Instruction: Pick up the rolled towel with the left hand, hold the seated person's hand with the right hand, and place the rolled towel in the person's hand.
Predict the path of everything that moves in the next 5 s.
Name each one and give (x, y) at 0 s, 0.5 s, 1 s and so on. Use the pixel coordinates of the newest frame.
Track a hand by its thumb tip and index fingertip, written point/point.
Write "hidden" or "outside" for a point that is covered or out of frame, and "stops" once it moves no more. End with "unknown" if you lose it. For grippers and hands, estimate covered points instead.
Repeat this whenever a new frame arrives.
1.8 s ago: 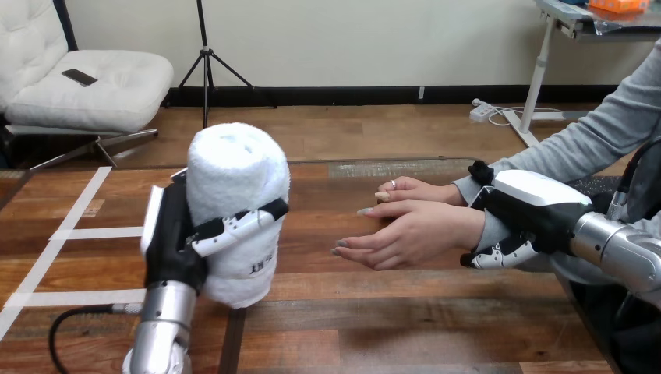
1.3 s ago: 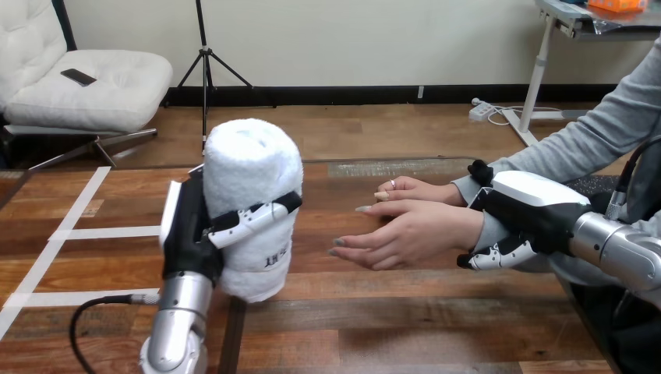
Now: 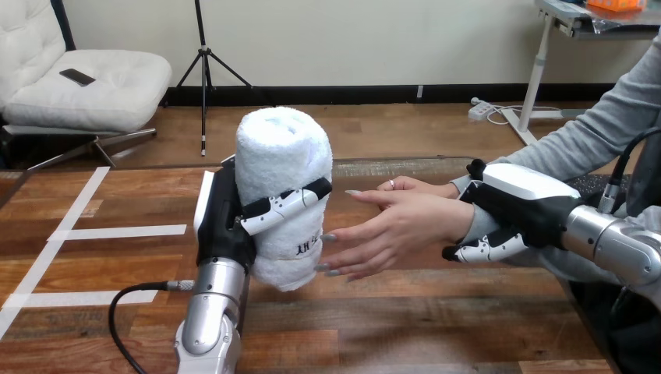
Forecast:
rolled white towel: (284, 197) (292, 199) (297, 199) (306, 194) (316, 188) (322, 184) (326, 184) (333, 184) (337, 184) (339, 186) (342, 188)
left robot hand: (328, 185)/(302, 150) (337, 186)/(310, 151) (343, 185)/(315, 151) (352, 181)/(324, 147) (364, 174)/(335, 142) (369, 170)/(340, 137) (373, 170)/(344, 137) (380, 171)/(351, 138) (385, 173)/(355, 139) stops
right robot hand: (444, 253)/(450, 208) (440, 253)/(447, 208) (436, 252)/(443, 207) (433, 253)/(438, 208) stops
human hand on the left: (346, 192)/(321, 238) (345, 195)/(317, 242) (343, 202)/(318, 247) (345, 206)/(318, 250) (349, 206)/(315, 250) (354, 204)/(316, 244) (357, 204)/(319, 242) (360, 204)/(322, 241) (363, 205)/(327, 241) (365, 206)/(329, 242) (368, 208)/(333, 244)

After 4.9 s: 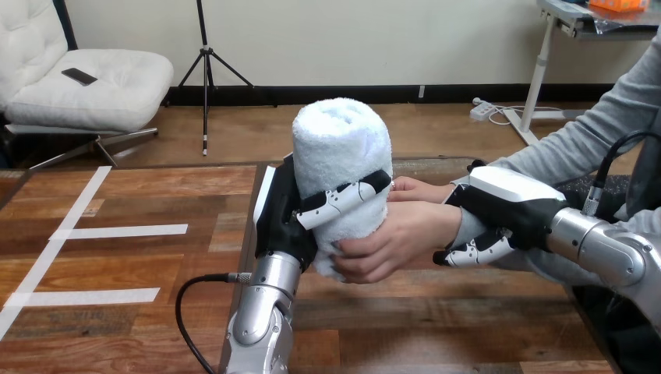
left robot hand: (388, 177)/(358, 143) (384, 172)/(357, 138) (361, 158)/(349, 127) (332, 141)/(339, 115) (310, 133)/(330, 106) (291, 130)/(321, 101) (279, 137)/(311, 103) (268, 144)/(302, 106) (255, 151)/(285, 113) (237, 162)/(269, 121) (216, 178)/(252, 131)
right robot hand: (434, 257)/(438, 211) (436, 258)/(439, 212) (435, 258)/(439, 212) (435, 258)/(438, 212) (433, 260)/(437, 211) (431, 262)/(435, 211) (426, 276)/(433, 214) (420, 269)/(427, 212) (419, 254)/(421, 202) (422, 239)/(419, 192) (433, 221)/(421, 176)

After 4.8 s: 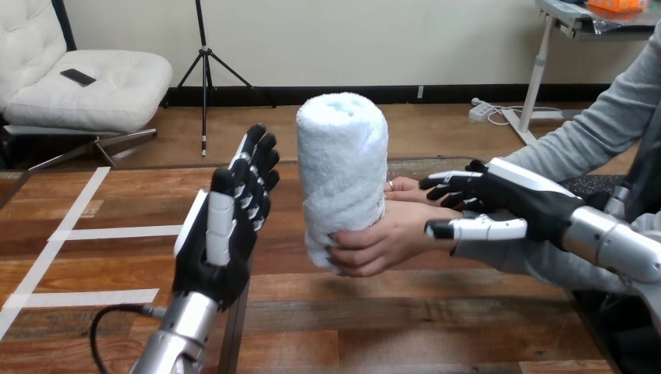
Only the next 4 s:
rolled white towel: (342, 183) (342, 185) (343, 187) (345, 188) (348, 189) (348, 191) (348, 194) (350, 196) (352, 199)
left robot hand: (223, 172)/(259, 127) (205, 188)/(240, 136) (187, 204)/(221, 146) (170, 220)/(205, 153) (152, 236)/(188, 160) (156, 242)/(194, 158) (165, 246)/(206, 155) (159, 240)/(200, 145) (153, 234)/(195, 134)
right robot hand: (427, 229)/(419, 184) (444, 208)/(423, 163) (461, 186)/(427, 143) (494, 180)/(432, 127) (526, 175)/(437, 112) (528, 187)/(440, 120) (523, 205)/(442, 135) (520, 221)/(437, 153) (518, 237)/(433, 170)
human hand on the left: (364, 206)/(328, 237) (364, 207)/(329, 238) (365, 209)/(330, 239) (366, 210)/(333, 240) (368, 211)/(335, 241) (369, 213)/(336, 244) (369, 215)/(336, 246) (371, 217)/(337, 247) (373, 218)/(338, 248)

